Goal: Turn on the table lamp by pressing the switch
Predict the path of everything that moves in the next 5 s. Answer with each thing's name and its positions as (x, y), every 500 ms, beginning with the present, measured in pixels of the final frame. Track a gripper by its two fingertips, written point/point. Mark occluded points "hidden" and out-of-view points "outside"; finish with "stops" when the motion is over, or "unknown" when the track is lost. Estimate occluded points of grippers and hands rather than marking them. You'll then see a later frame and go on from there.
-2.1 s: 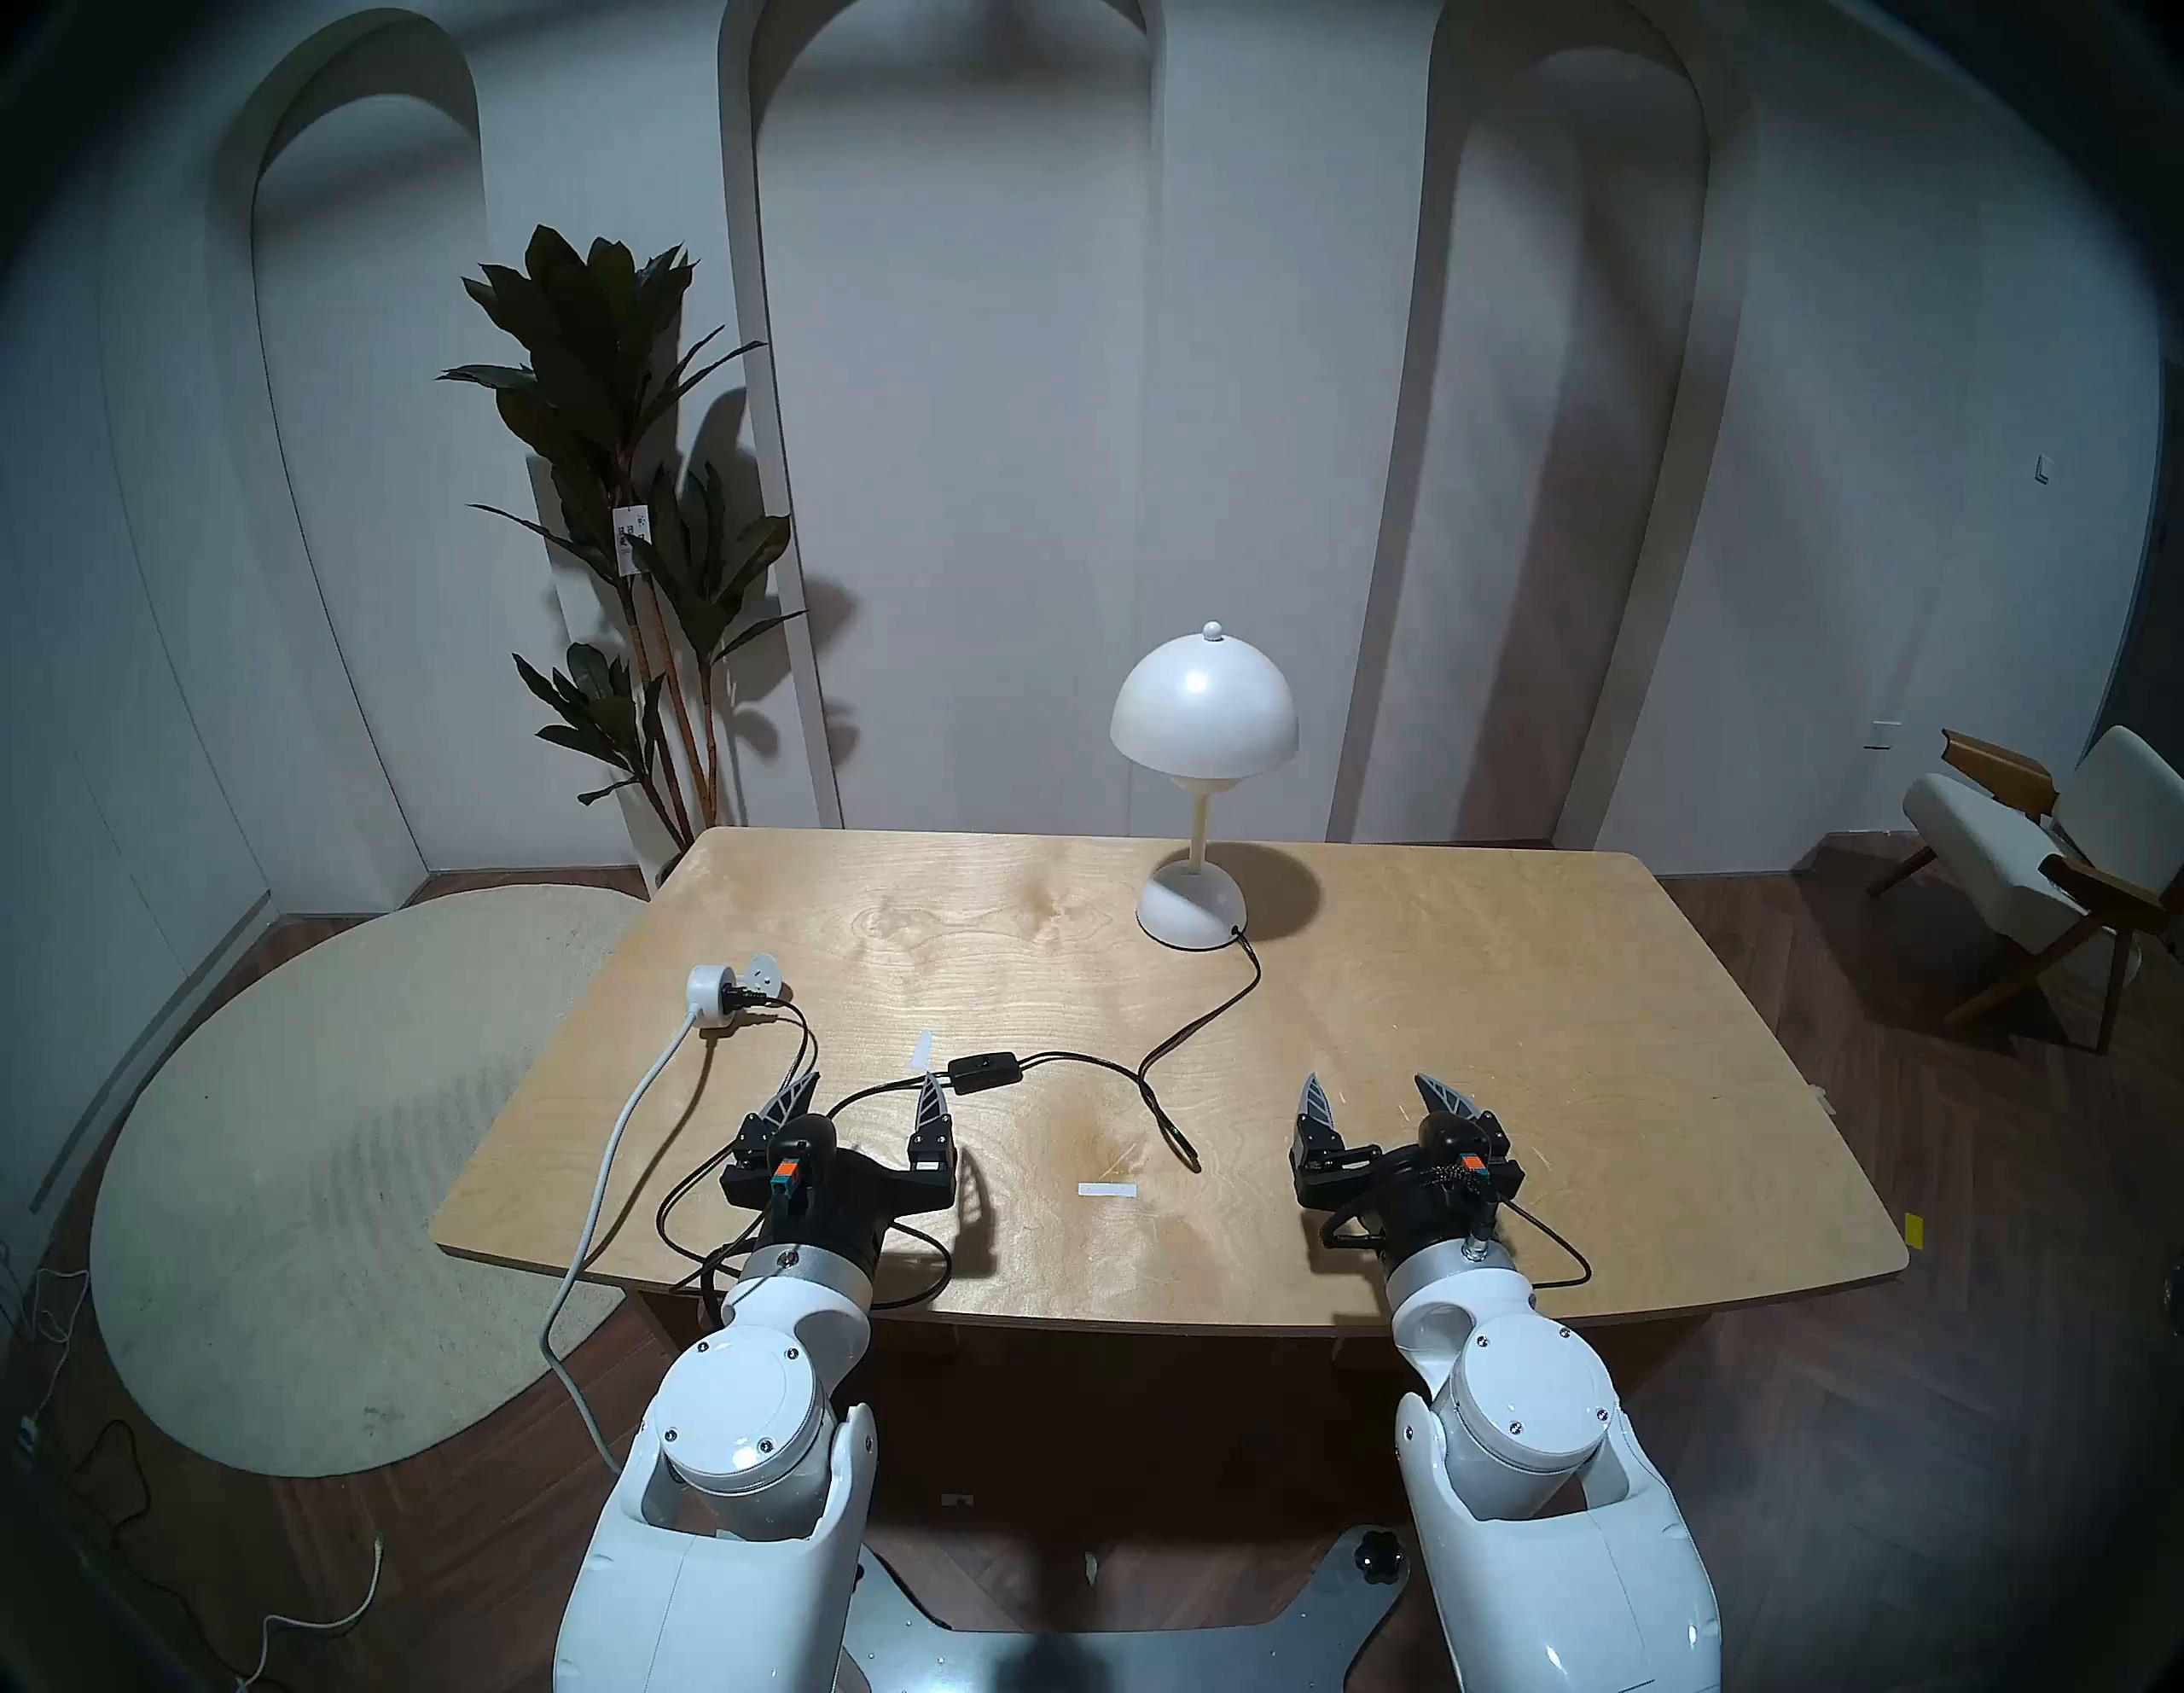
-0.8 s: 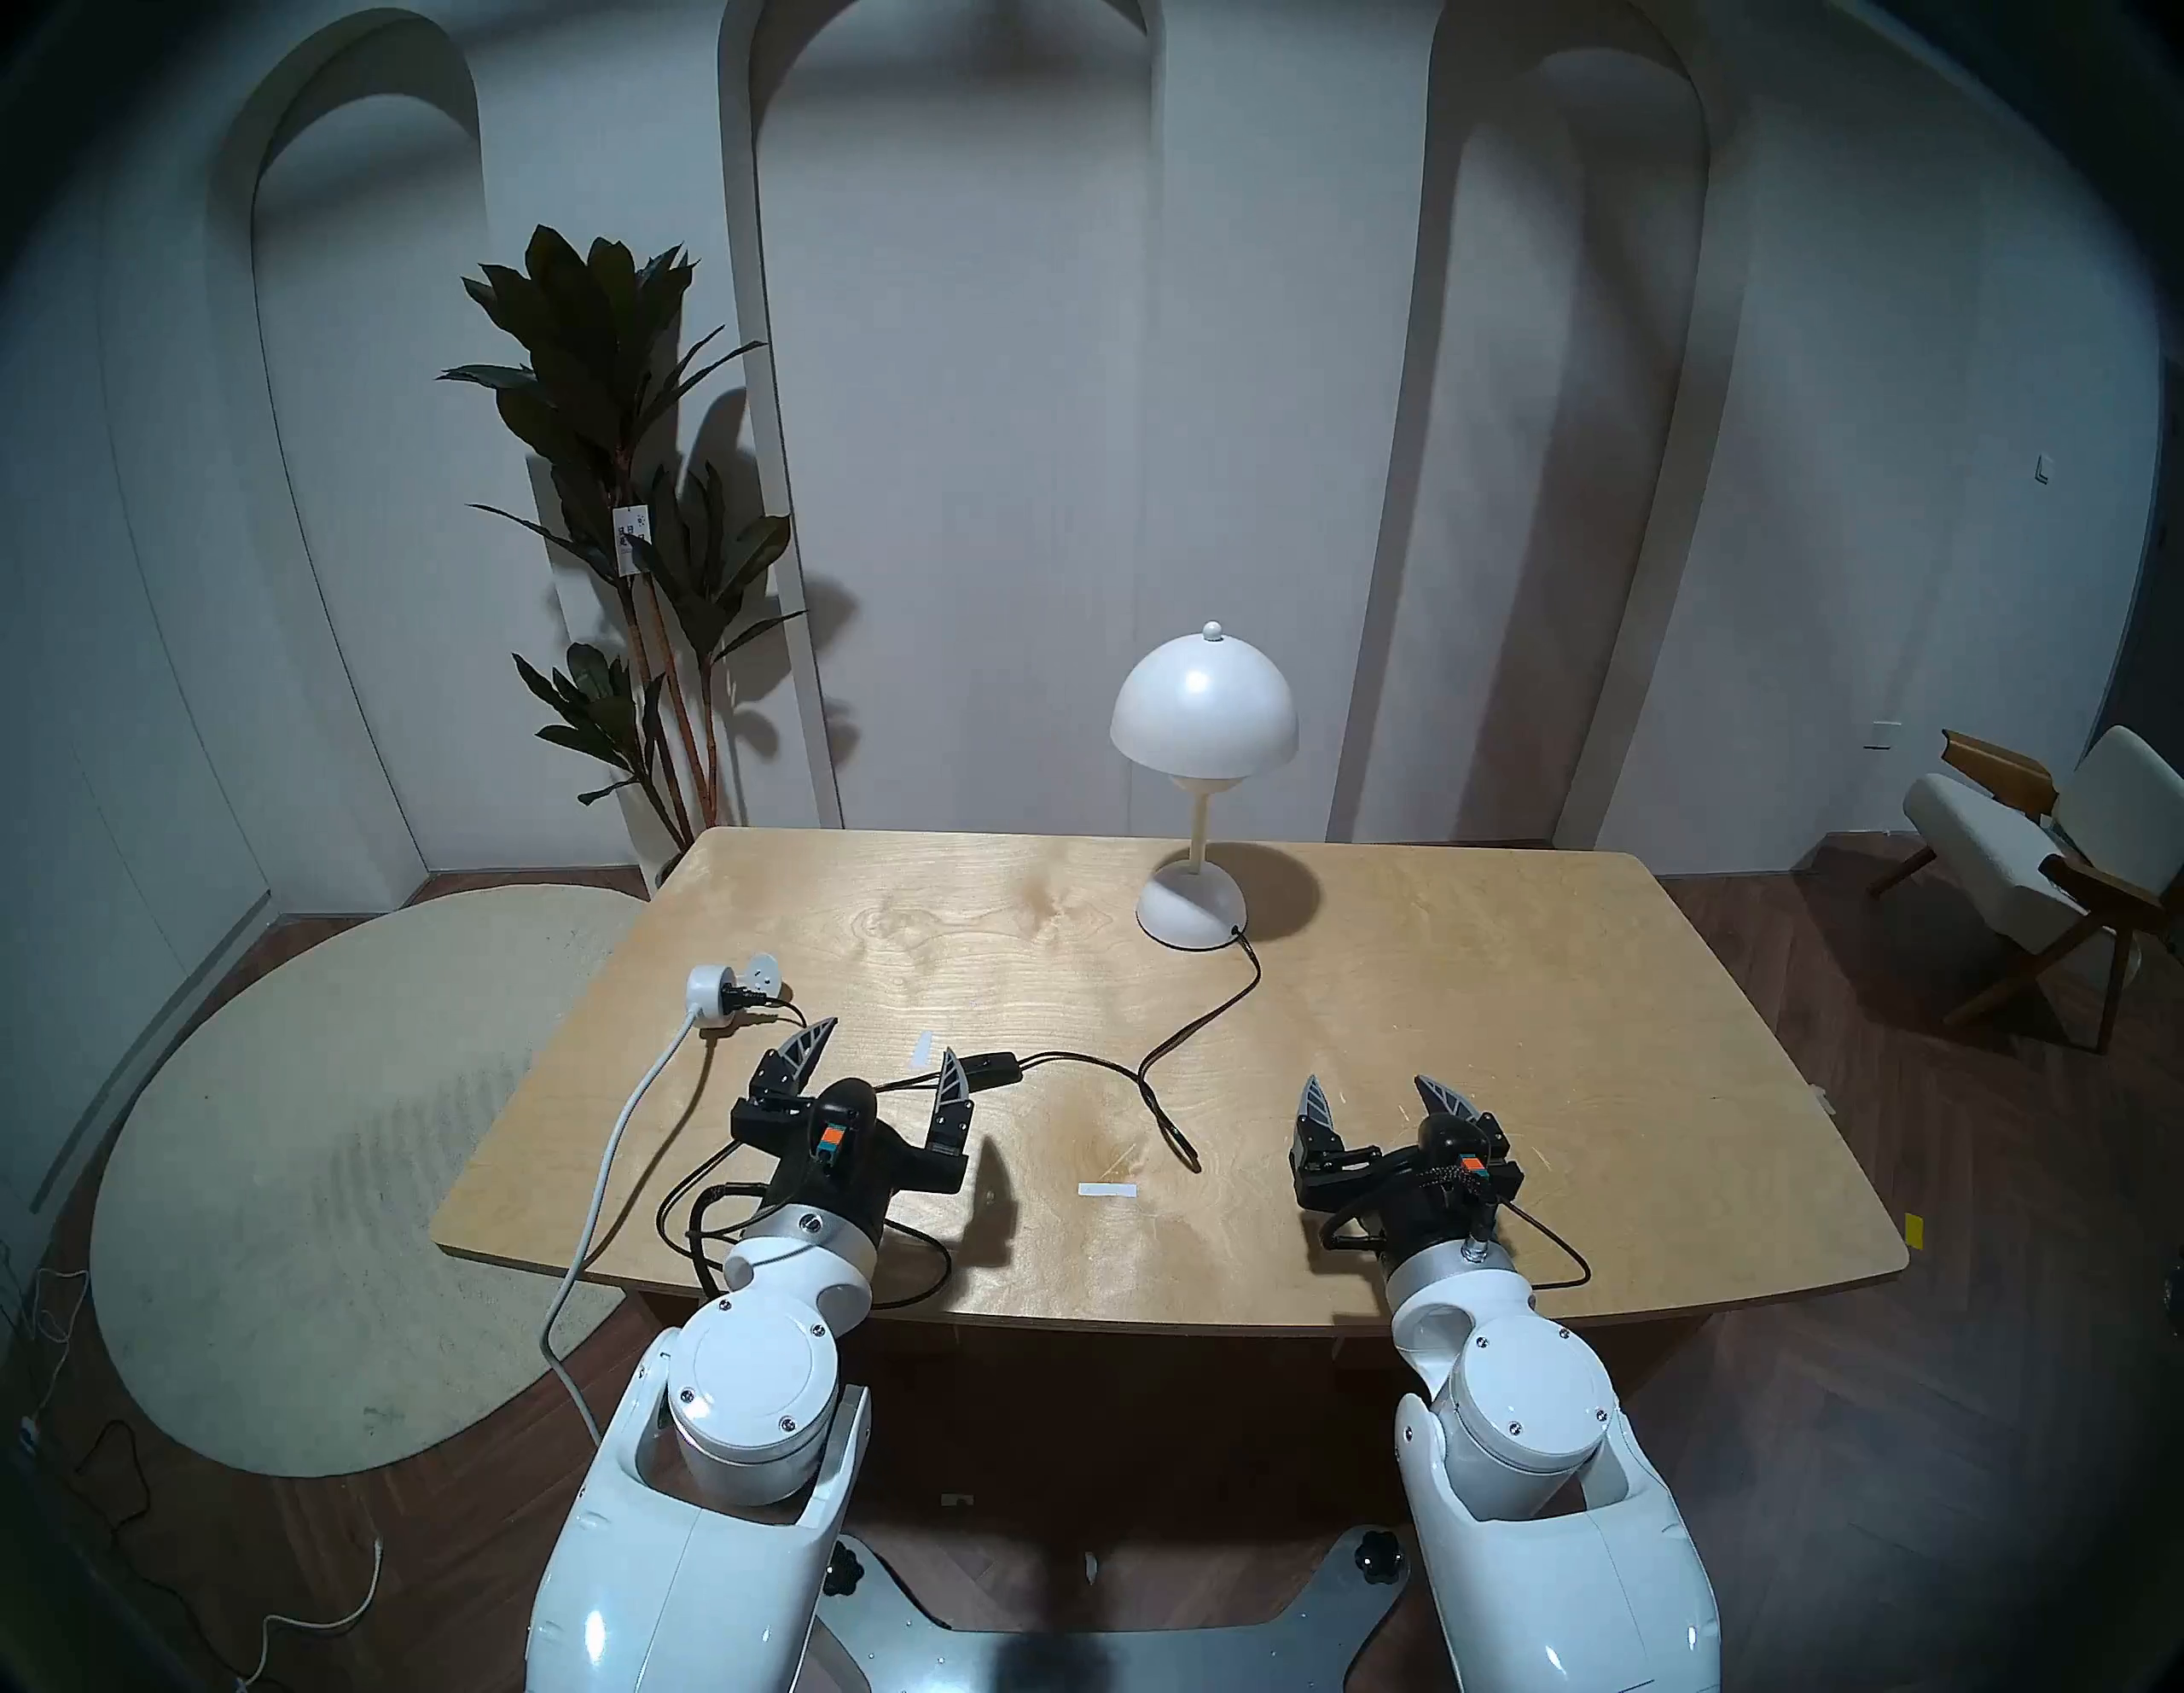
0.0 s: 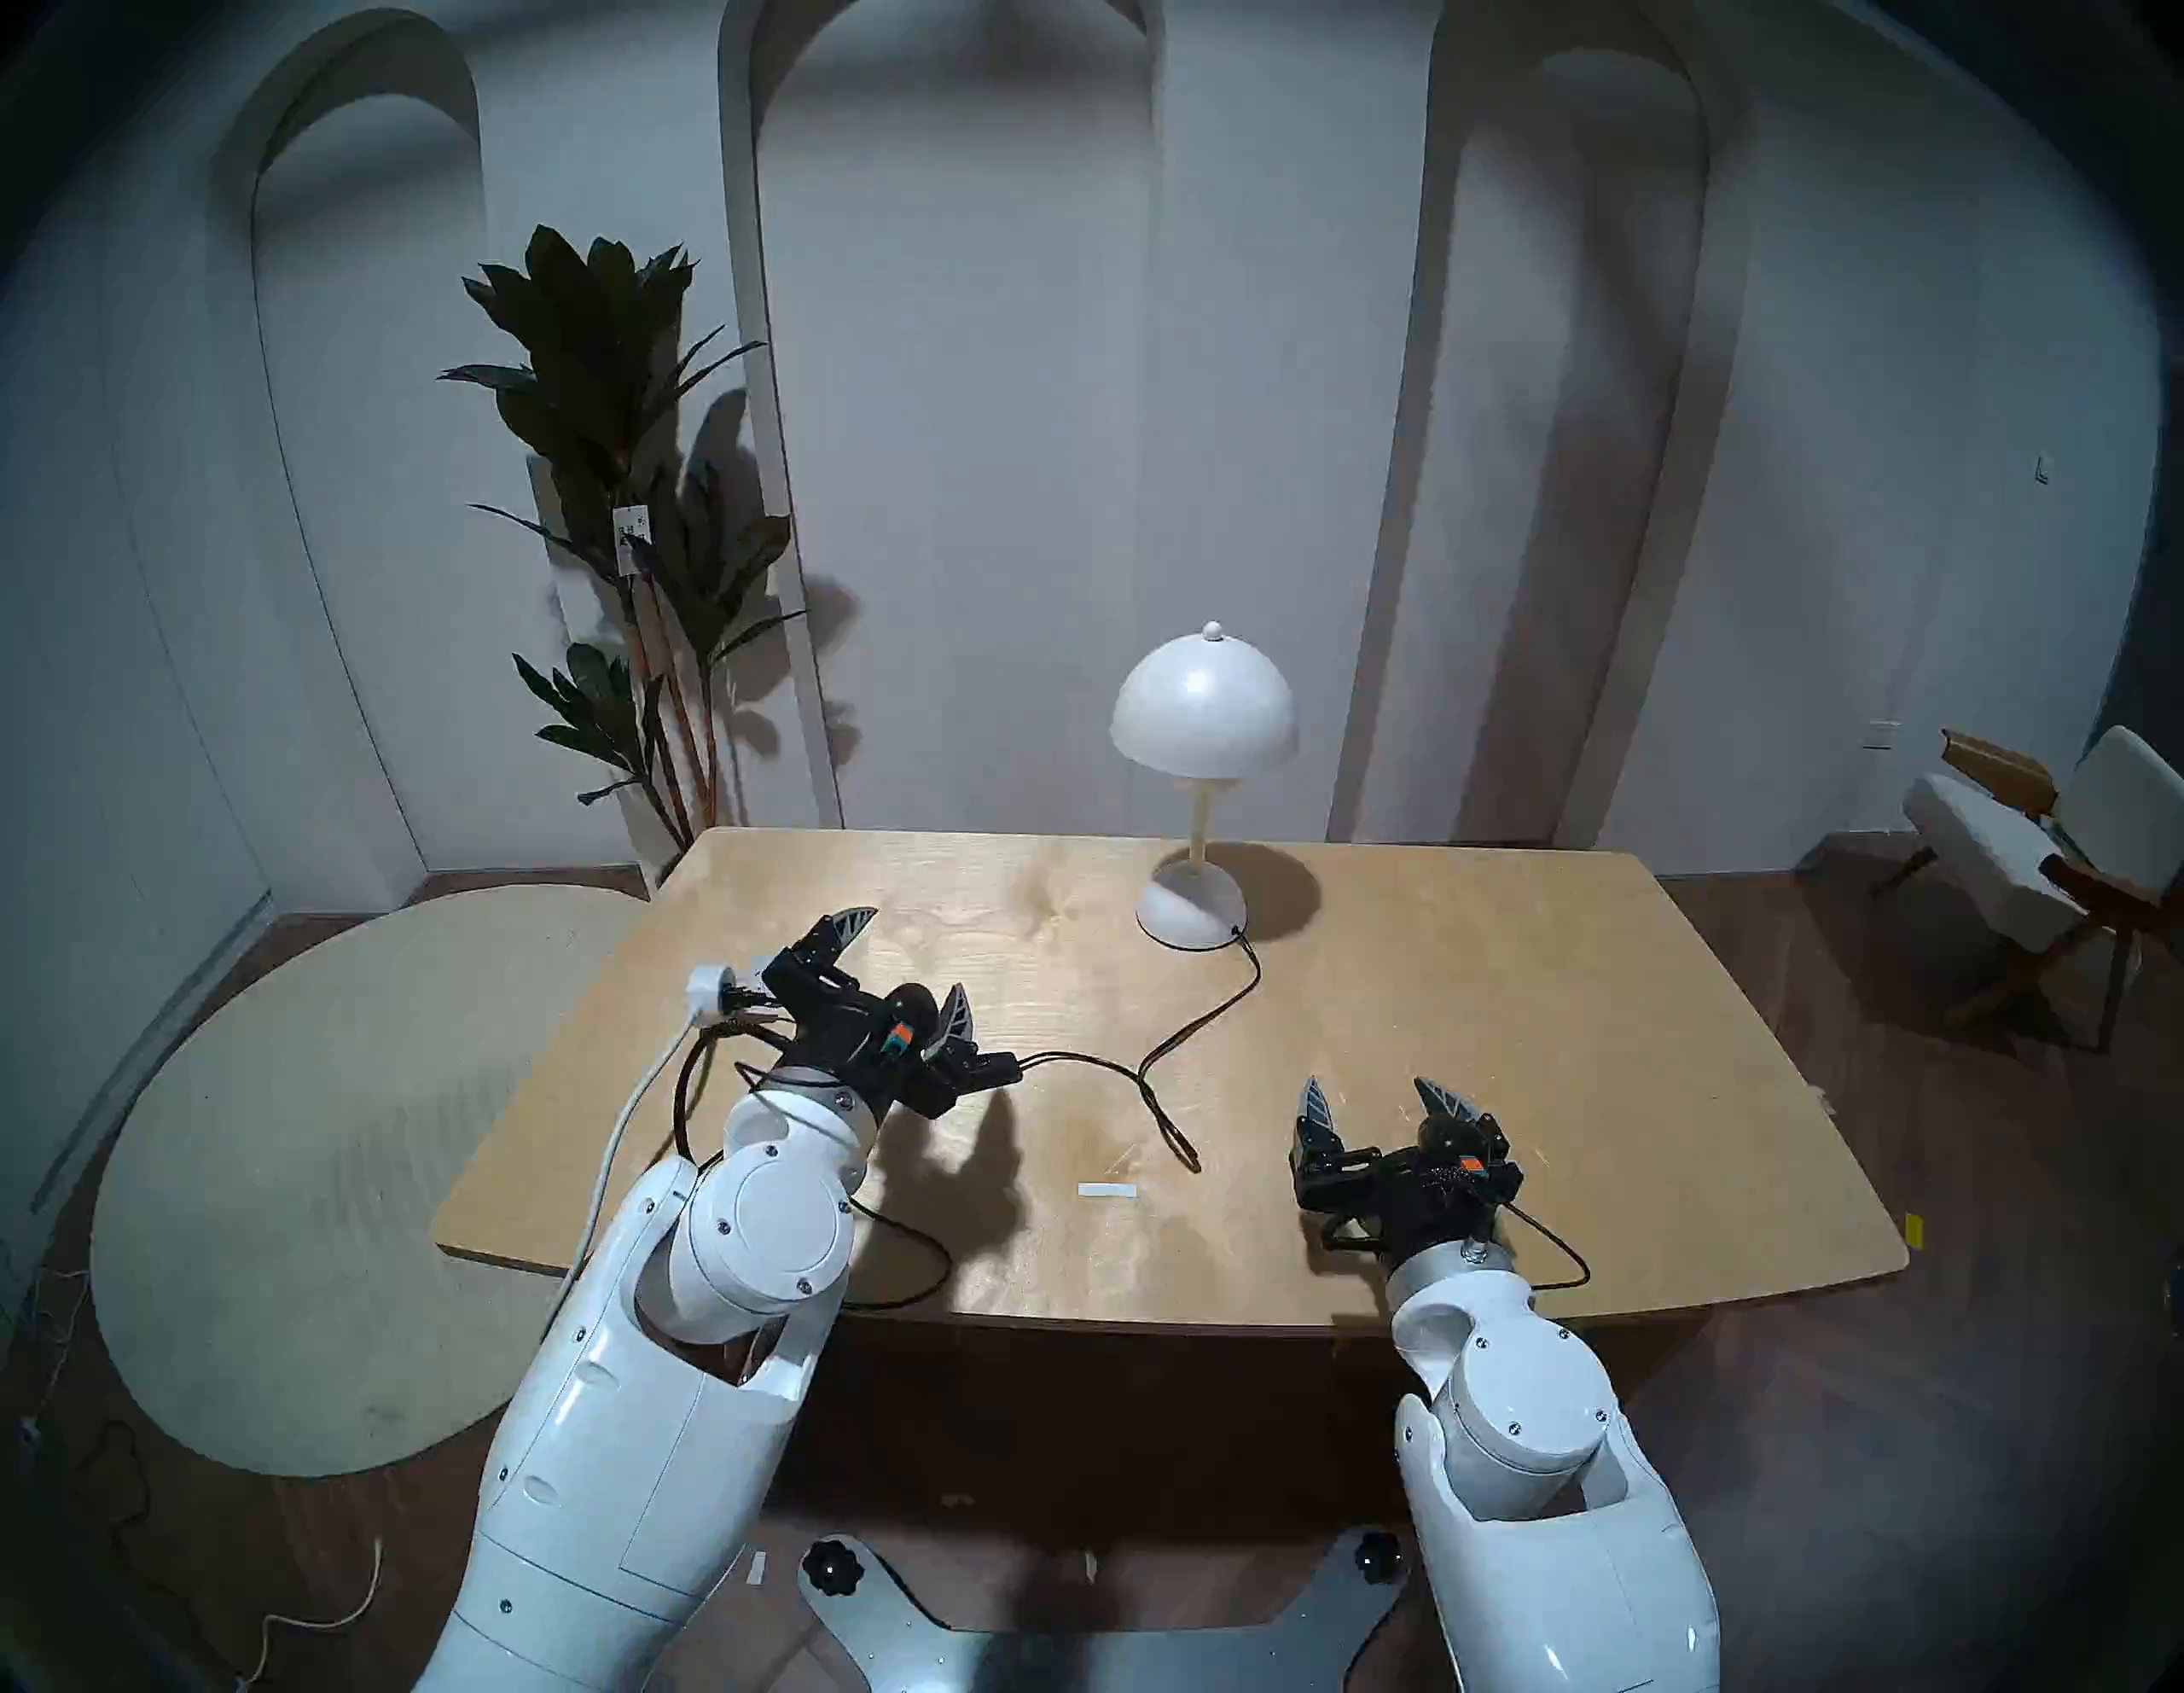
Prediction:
left gripper: (877, 908)/(959, 987) (882, 908)/(949, 996) (882, 899)/(935, 1005) (888, 895)/(926, 1011) (906, 916)/(934, 1033) (932, 946)/(949, 1065) (923, 931)/(940, 1051) (934, 893)/(949, 1016) (949, 834)/(960, 963) (976, 819)/(984, 951) (1000, 821)/(1007, 953)

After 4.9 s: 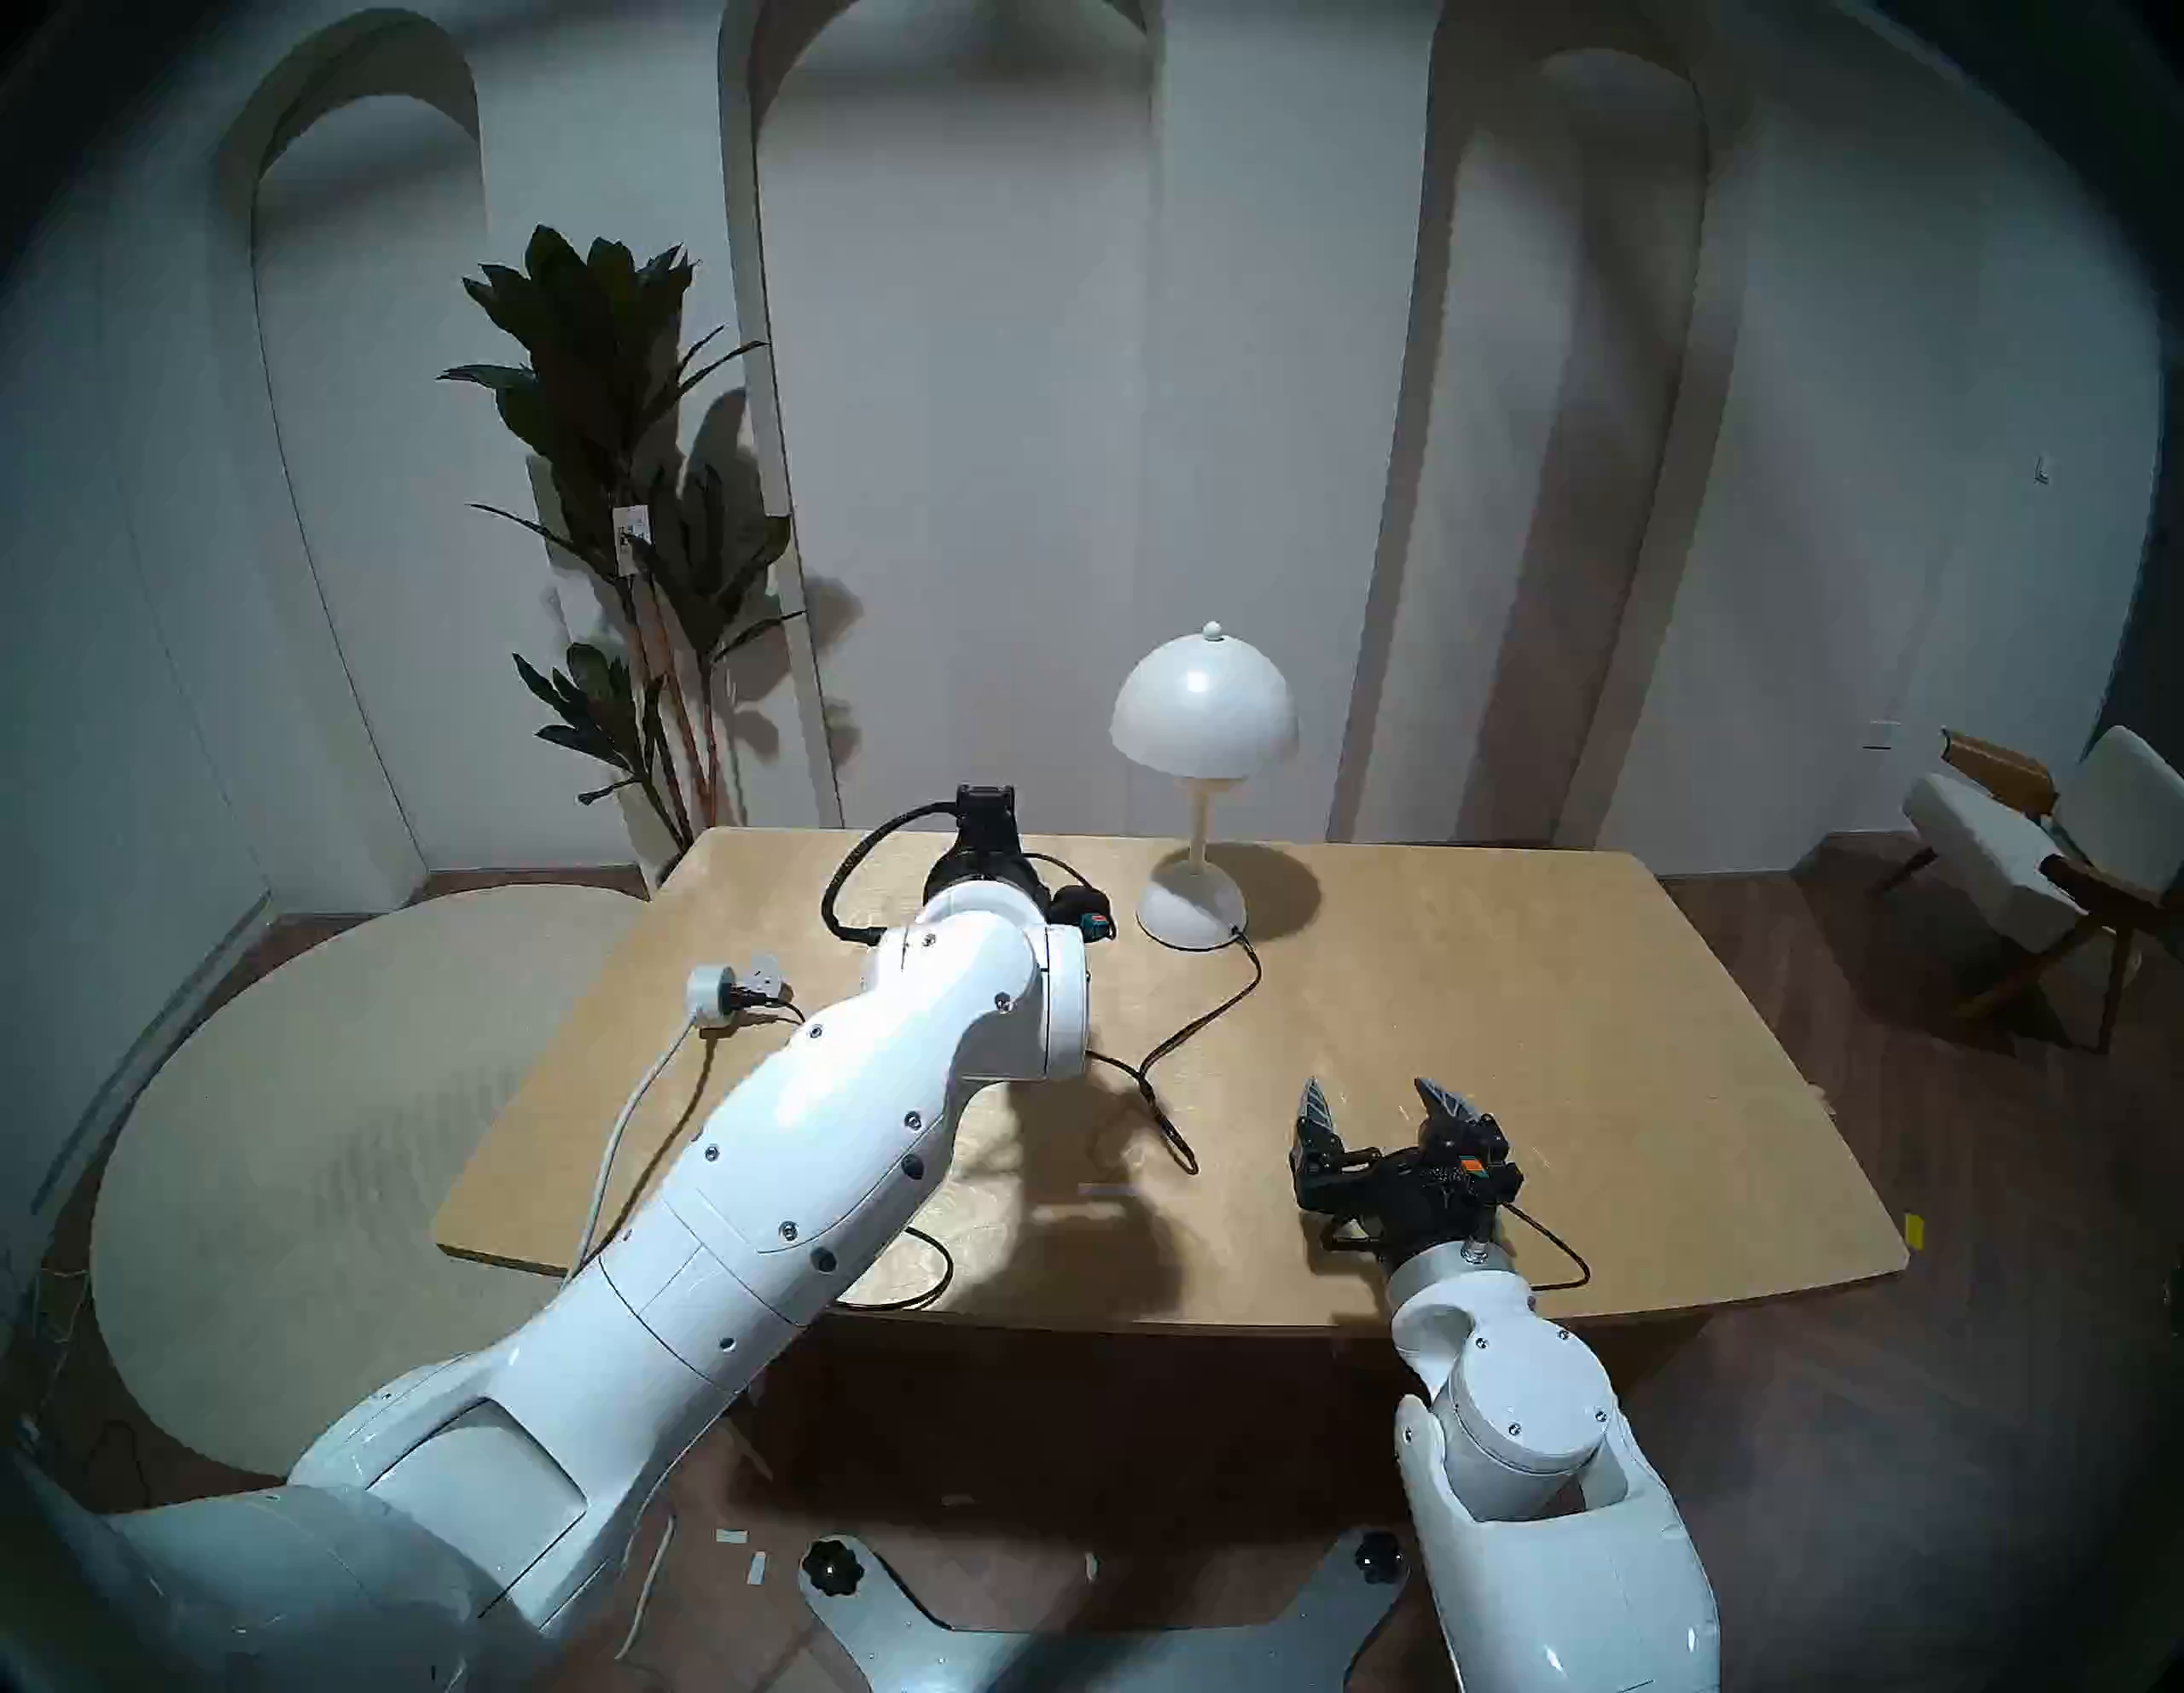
left gripper: (1000, 816)/(1007, 949) (998, 839)/(1010, 971) (997, 862)/(1013, 992) (1002, 883)/(1019, 1013) (1009, 903)/(1026, 1032) (1019, 922)/(1036, 1051) (1033, 942)/(1048, 1068) (1046, 961)/(1061, 1085) (1028, 949)/(1045, 1073) (962, 889)/(988, 1015) (949, 884)/(974, 1009)

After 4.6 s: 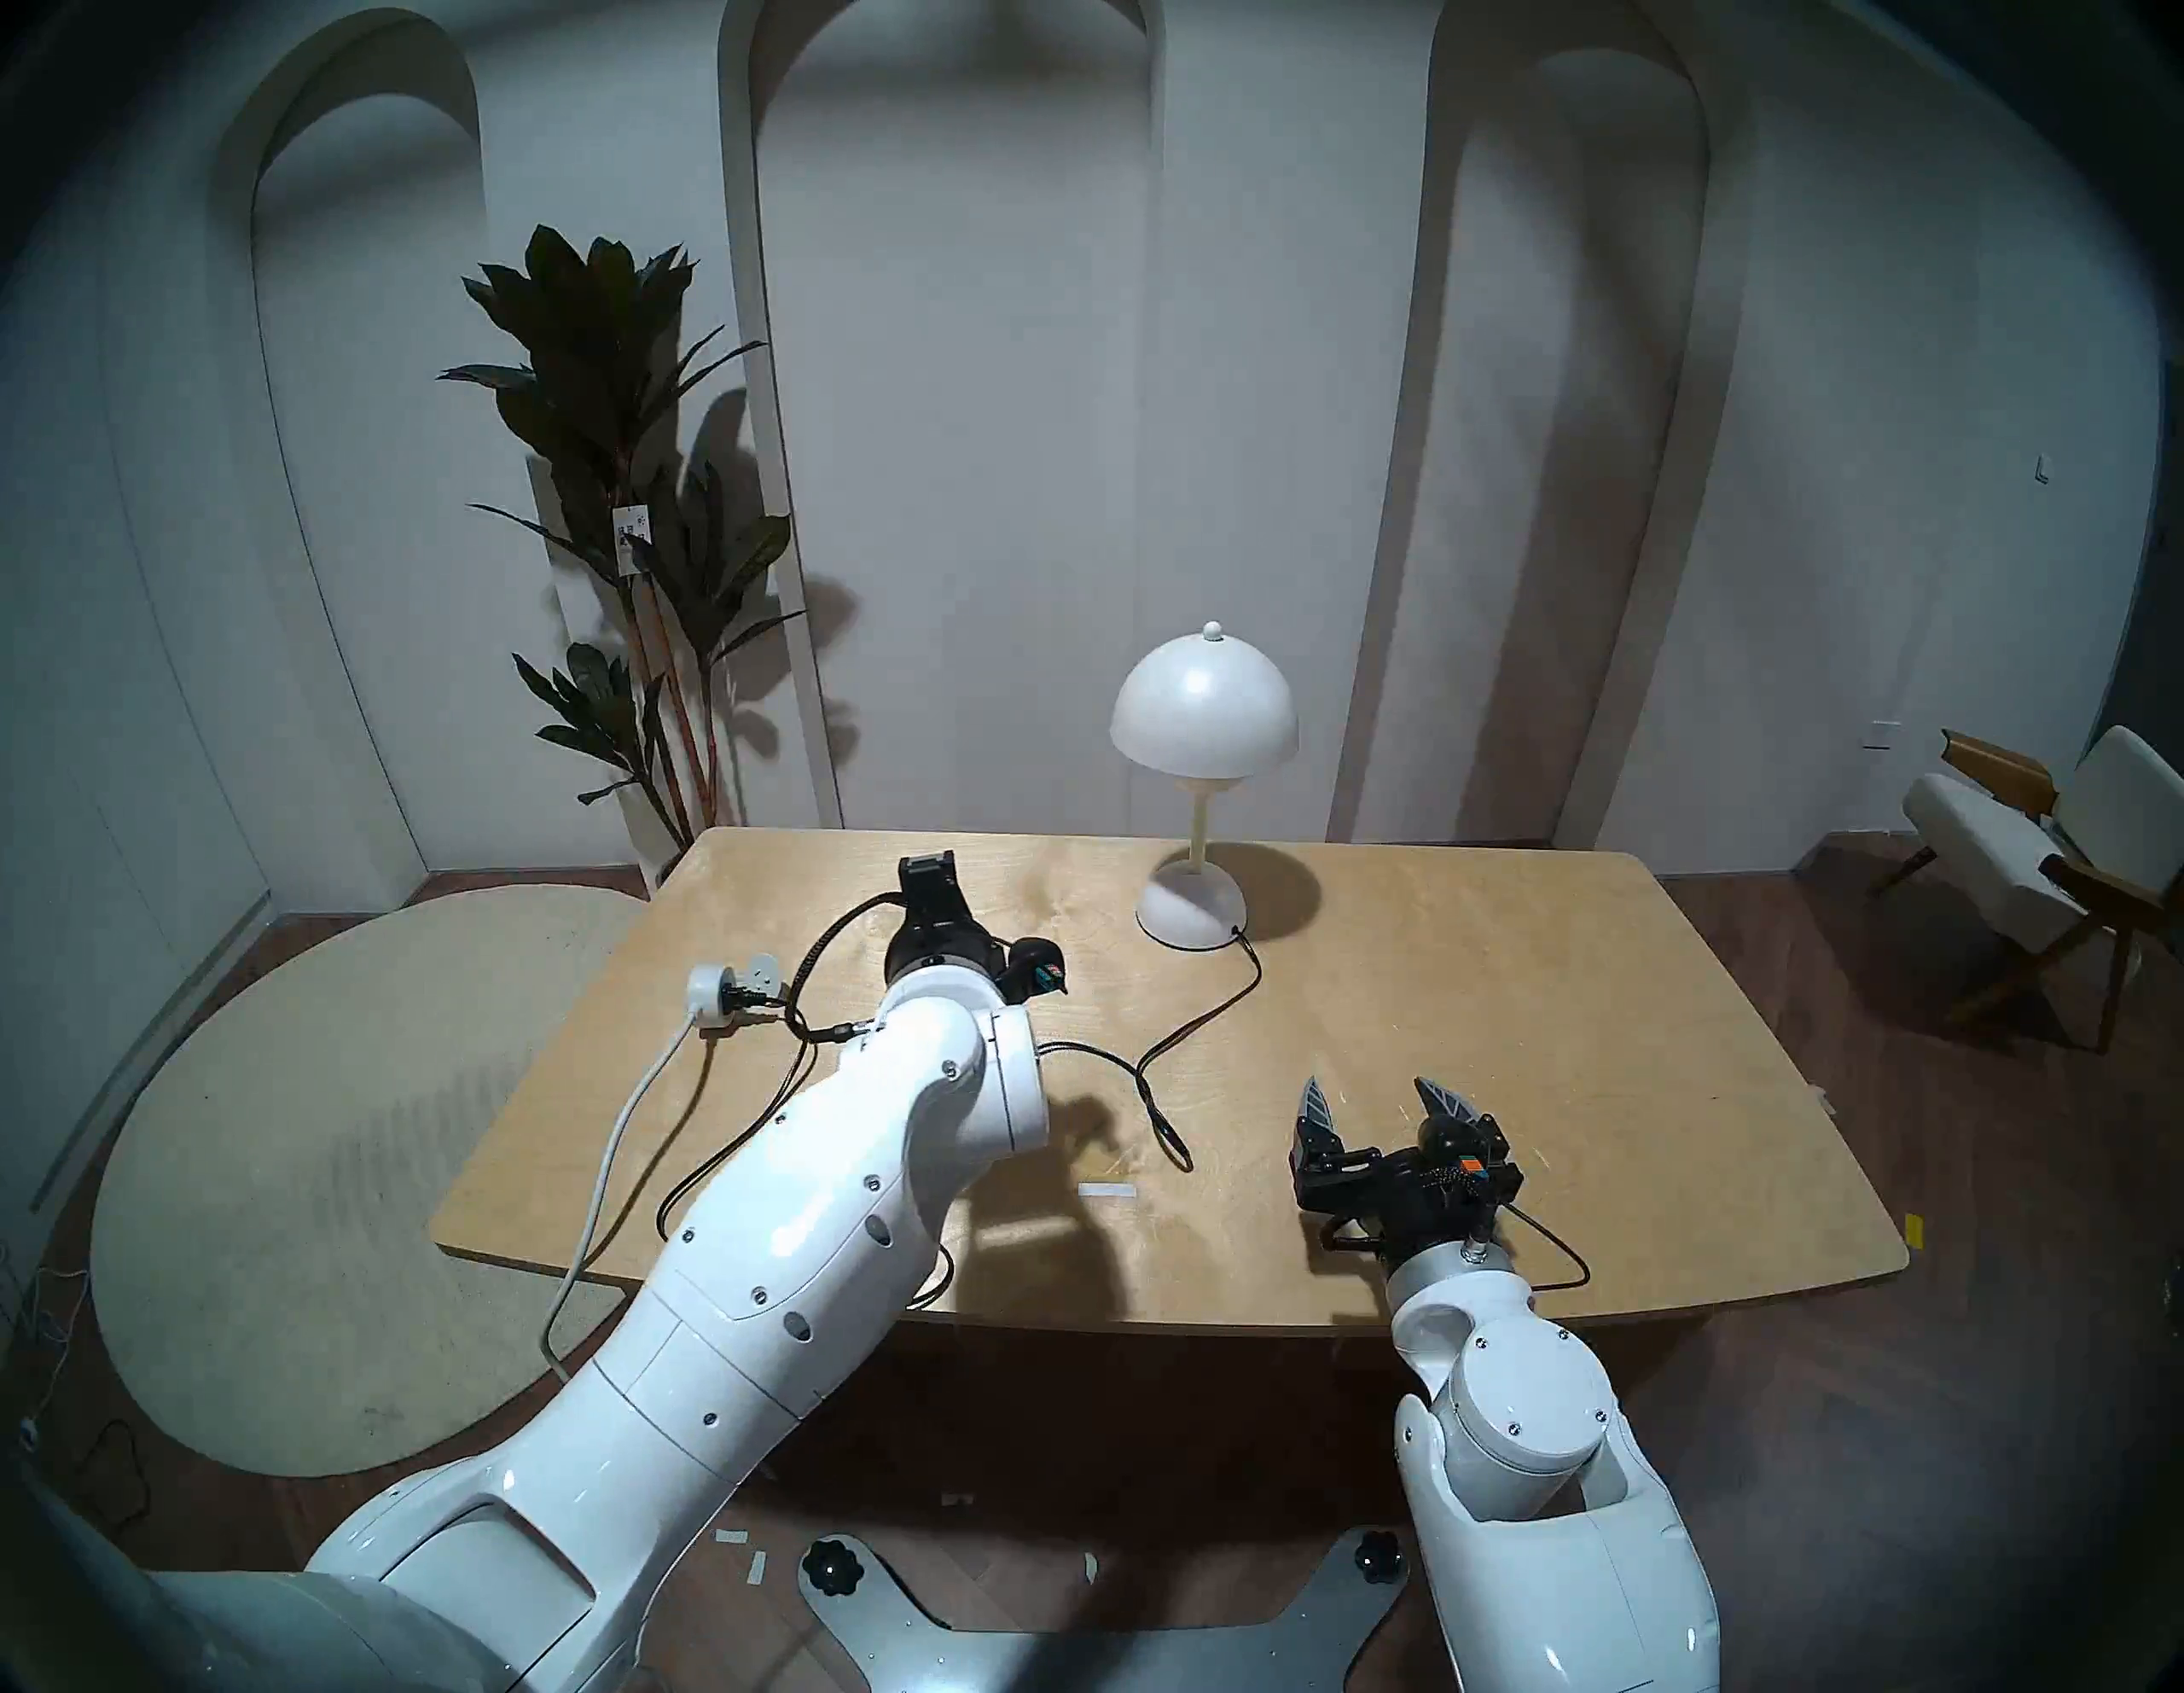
left gripper: (949, 877)/(976, 1003) (949, 886)/(974, 1011) (949, 894)/(971, 1018) (949, 909)/(968, 1031) (949, 937)/(966, 1057) (949, 930)/(969, 1049) (945, 914)/(963, 1034) (945, 901)/(964, 1025) (969, 904)/(985, 1030) (995, 903)/(1007, 1029) (1004, 904)/(1015, 1030)
right gripper: (1310, 1079)/(1420, 1079) (1310, 1079)/(1420, 1079) (1310, 1079)/(1420, 1079) (1332, 1068)/(1440, 1070) (1424, 1019)/(1530, 1034) (1457, 999)/(1562, 1016) stops

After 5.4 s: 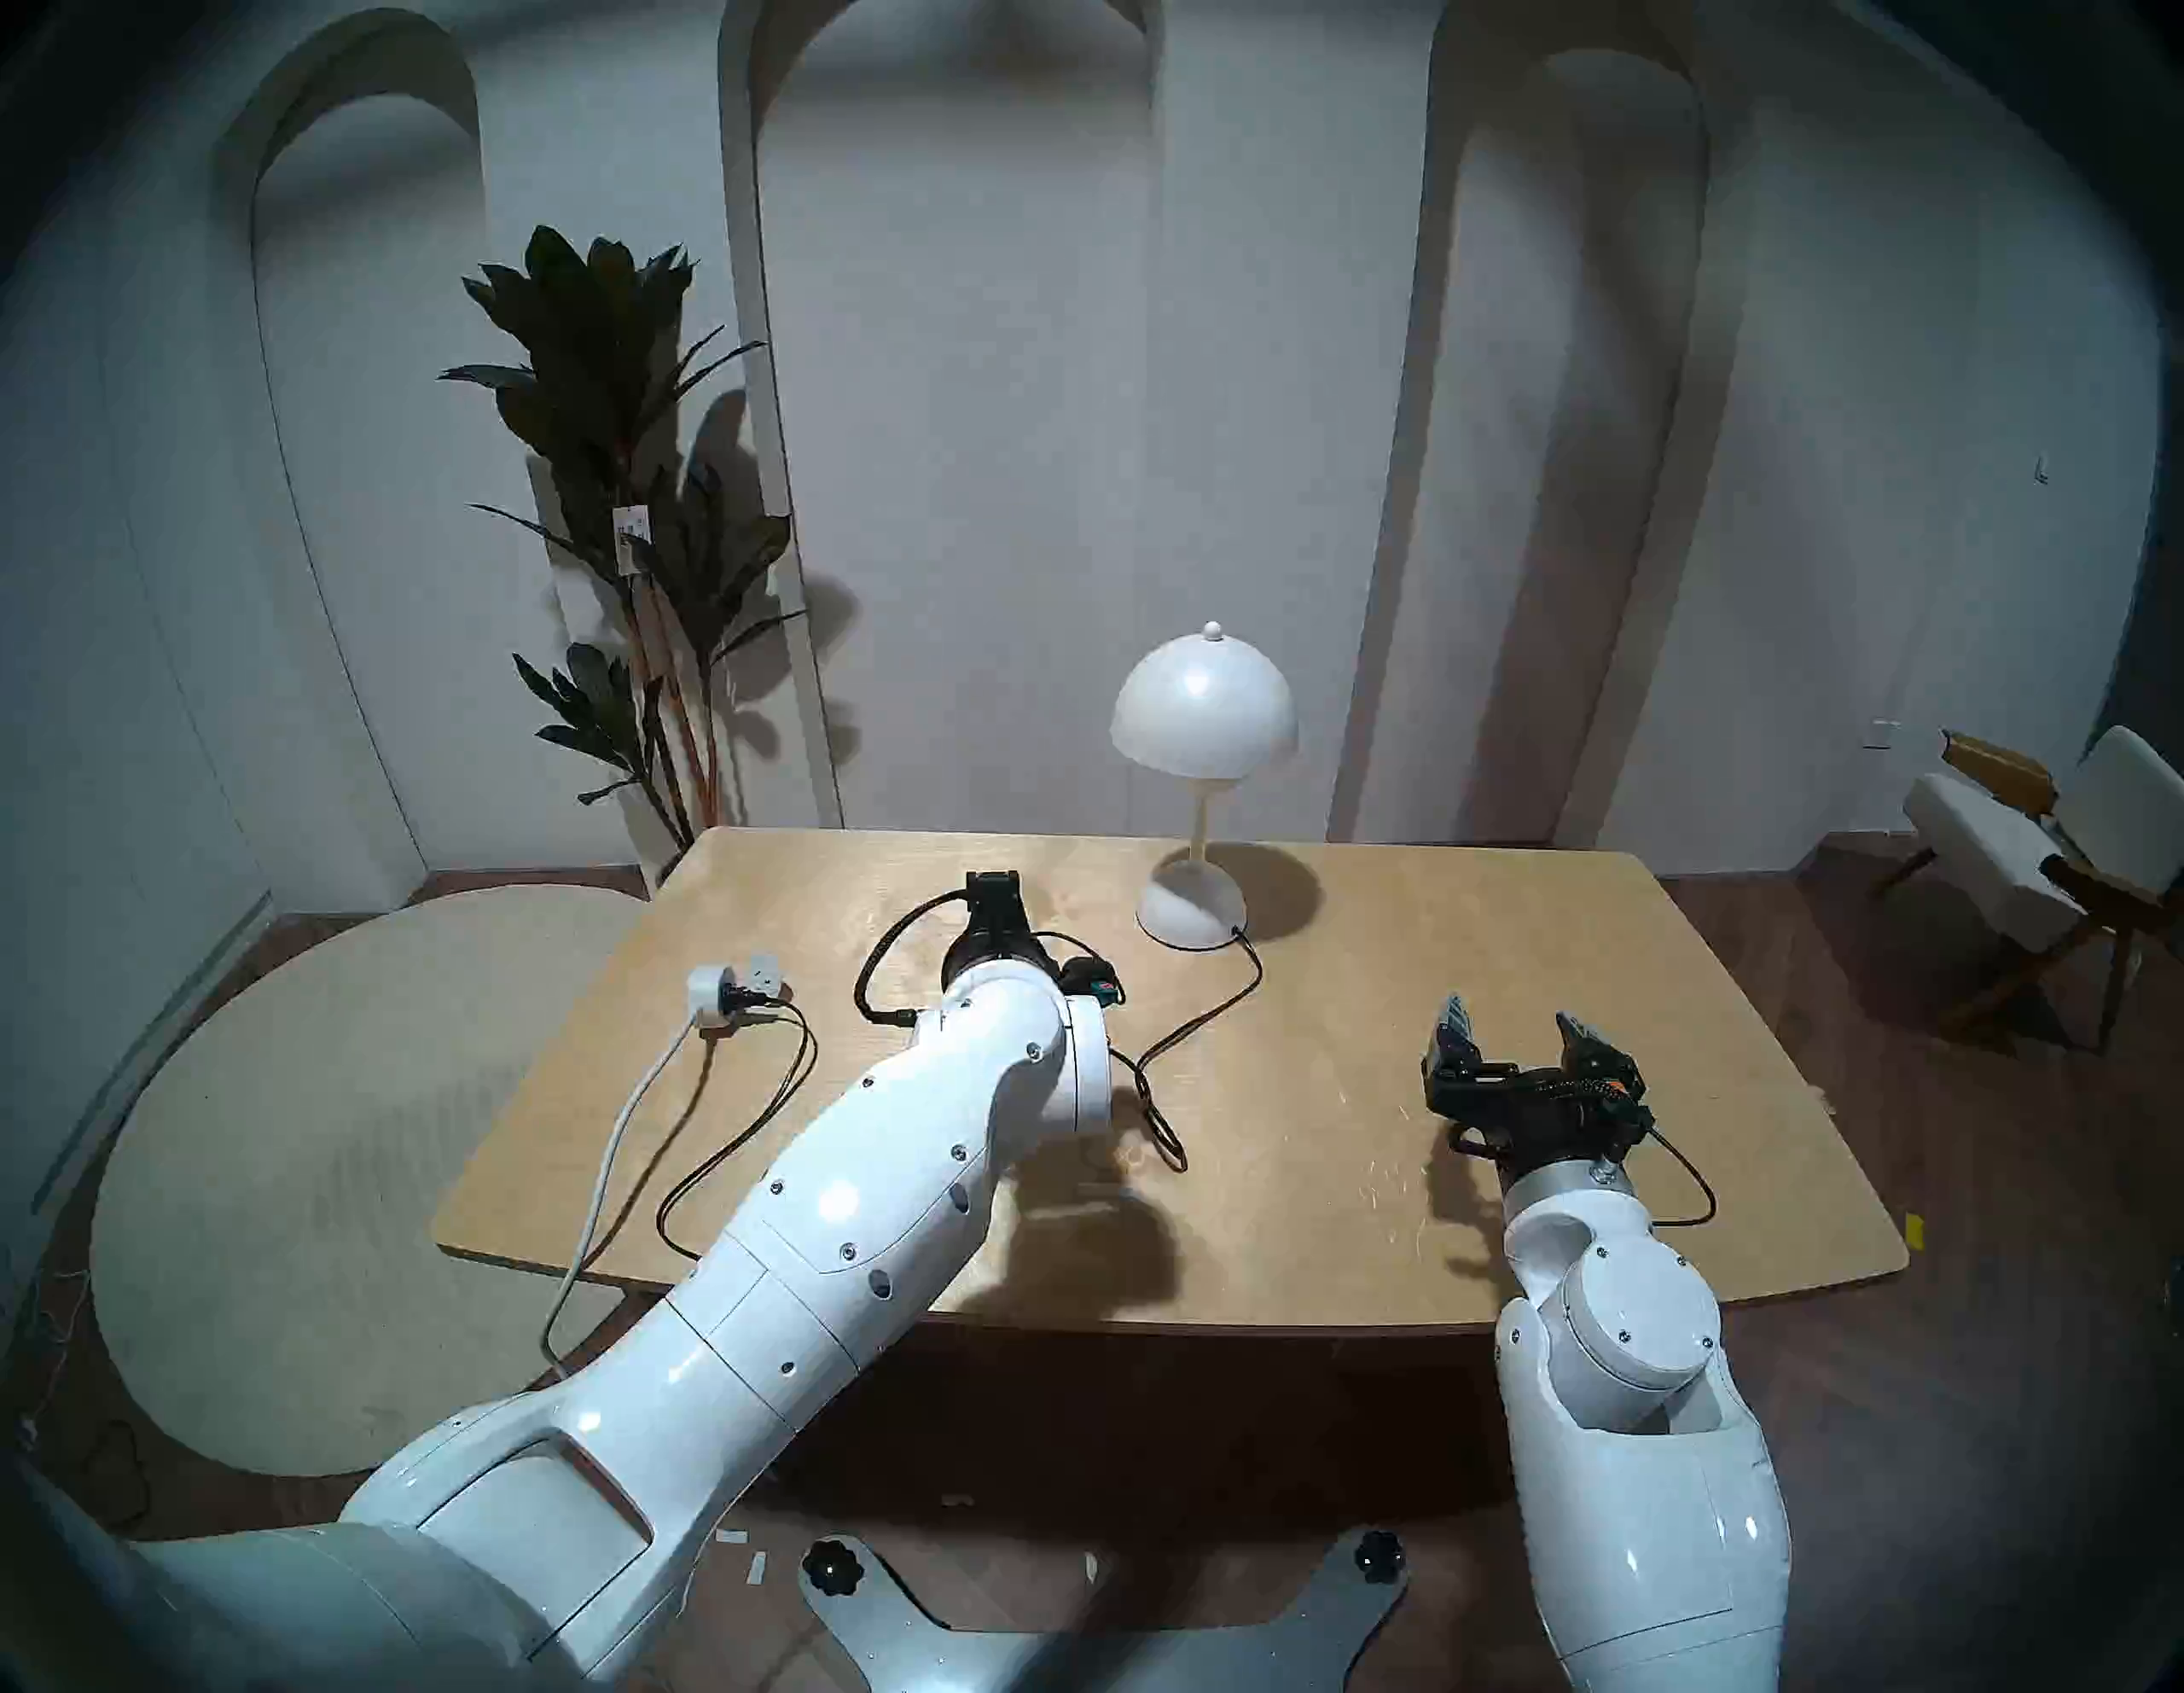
left gripper: (1007, 901)/(1017, 1027) (1010, 907)/(1017, 1031) (1015, 916)/(1019, 1035) (1019, 917)/(1023, 1037) (1020, 926)/(1021, 1042) (1020, 943)/(1015, 1052) (1000, 894)/(1024, 996) (969, 812)/(1039, 907) (941, 769)/(1060, 844) (919, 775)/(1077, 821) (897, 787)/(1069, 825)

